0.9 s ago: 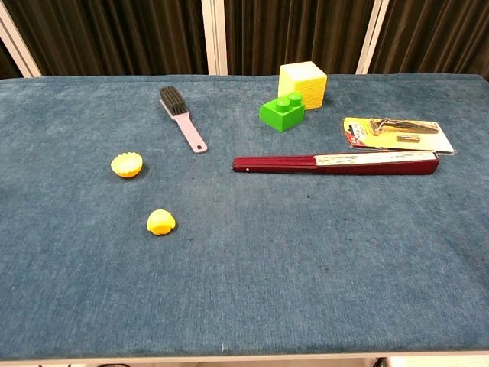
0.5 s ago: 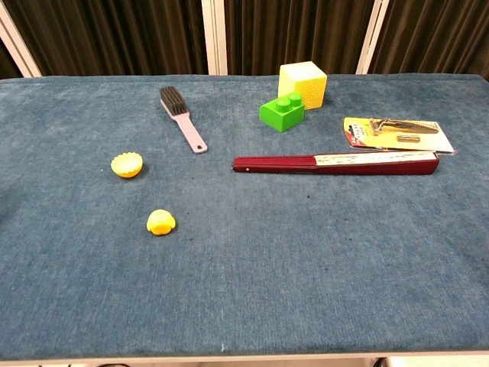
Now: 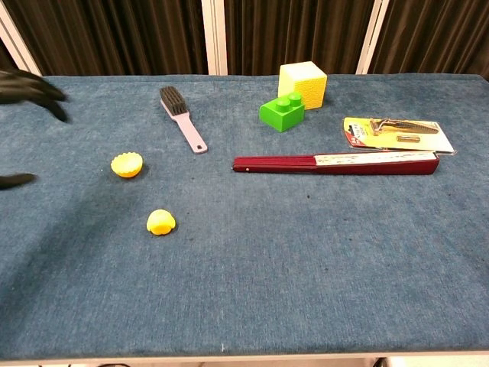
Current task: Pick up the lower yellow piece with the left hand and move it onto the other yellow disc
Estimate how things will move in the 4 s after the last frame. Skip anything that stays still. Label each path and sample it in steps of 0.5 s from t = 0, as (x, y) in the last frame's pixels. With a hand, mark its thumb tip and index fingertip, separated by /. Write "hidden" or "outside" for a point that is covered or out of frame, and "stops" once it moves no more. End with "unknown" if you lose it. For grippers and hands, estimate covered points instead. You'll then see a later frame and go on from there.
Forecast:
small yellow domed piece: (161, 222) (161, 222) (161, 222) (158, 219) (144, 175) (129, 148) (126, 157) (127, 160) (128, 161)
left robot hand: (35, 177)/(67, 121) (128, 207)/(156, 165) (149, 231)/(174, 196) (151, 229)/(165, 203) (137, 186)/(147, 163) (123, 158)/(130, 137) (122, 164)/(128, 145) (119, 160)/(132, 138) (27, 134)/(27, 91)

